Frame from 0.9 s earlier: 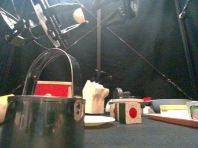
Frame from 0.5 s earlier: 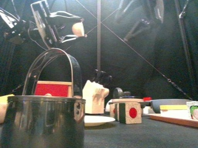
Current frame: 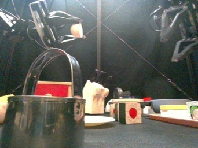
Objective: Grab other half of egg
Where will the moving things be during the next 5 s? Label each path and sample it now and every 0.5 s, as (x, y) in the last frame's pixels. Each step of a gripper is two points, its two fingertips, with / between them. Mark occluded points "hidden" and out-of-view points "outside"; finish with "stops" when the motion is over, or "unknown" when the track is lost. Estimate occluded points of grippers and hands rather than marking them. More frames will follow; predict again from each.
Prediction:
tan toy egg half: (77, 31) (77, 31) (77, 33) (77, 35) (76, 37) (76, 39) (76, 39) stops
robot's left gripper: (79, 36)/(73, 17) (79, 37)/(73, 19) (79, 39)/(73, 20) (78, 42)/(74, 24) (78, 42)/(74, 24) (78, 43)/(74, 25) stops
robot's right gripper: (169, 28)/(178, 51) (165, 31)/(174, 56) (193, 51)/(190, 68) outside outside outside outside outside outside outside outside

